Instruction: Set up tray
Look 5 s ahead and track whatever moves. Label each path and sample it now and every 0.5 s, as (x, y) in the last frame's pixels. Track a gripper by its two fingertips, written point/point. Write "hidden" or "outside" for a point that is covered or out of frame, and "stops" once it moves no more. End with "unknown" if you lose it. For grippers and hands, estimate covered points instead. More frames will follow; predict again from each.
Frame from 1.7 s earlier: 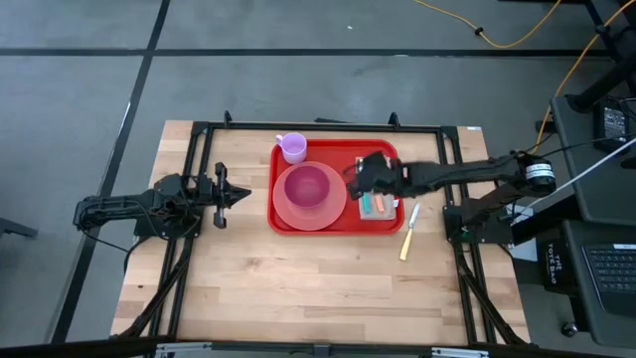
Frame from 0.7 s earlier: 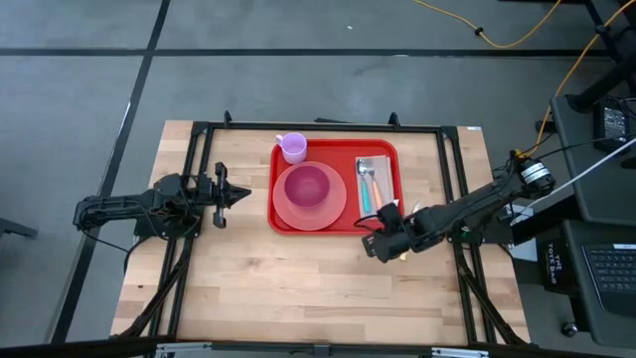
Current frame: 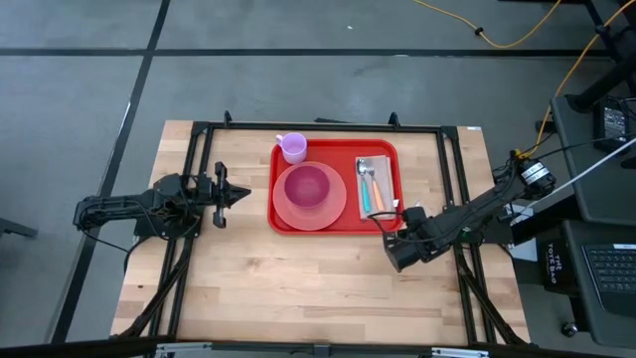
yellow-handled knife: (409, 232) (409, 232) (409, 232) (409, 232) (409, 231) (408, 230) (408, 220) (396, 201) (375, 201) (366, 205) (368, 191)
robot's right gripper: (405, 239)/(413, 238) (407, 239)/(414, 239) (406, 237)/(413, 237) (407, 236)/(414, 237) (409, 238)/(416, 239) (411, 238)/(414, 239) (411, 231)/(414, 231) (404, 212)/(406, 212) (378, 214)/(380, 212) (367, 217)/(369, 214) (368, 196)/(371, 194)

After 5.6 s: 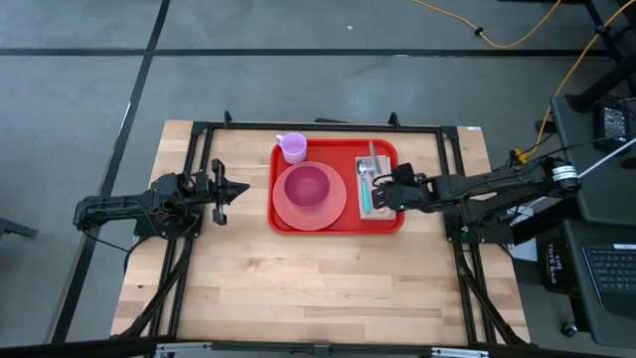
yellow-handled knife: (379, 172) (381, 179) (383, 186) stops
robot's right gripper: (381, 185)/(384, 184) (385, 193)/(387, 192) (384, 197)/(387, 196) (383, 194)/(386, 193) (384, 193)/(387, 192) (383, 191)/(387, 191) (382, 192)/(388, 191) (380, 187)/(386, 185) (370, 180)/(371, 179) (360, 190)/(360, 189) (367, 192)/(367, 192)

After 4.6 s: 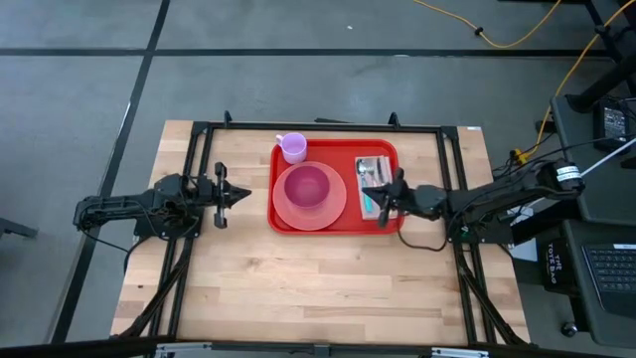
robot's right gripper: (362, 190)/(362, 190) (372, 188)/(372, 188) (387, 191)/(387, 190) (390, 193)/(390, 193) (396, 196)/(396, 195) (396, 196)/(396, 195) (396, 196)/(396, 195) (396, 196)/(396, 195) (400, 212)/(400, 210) stops

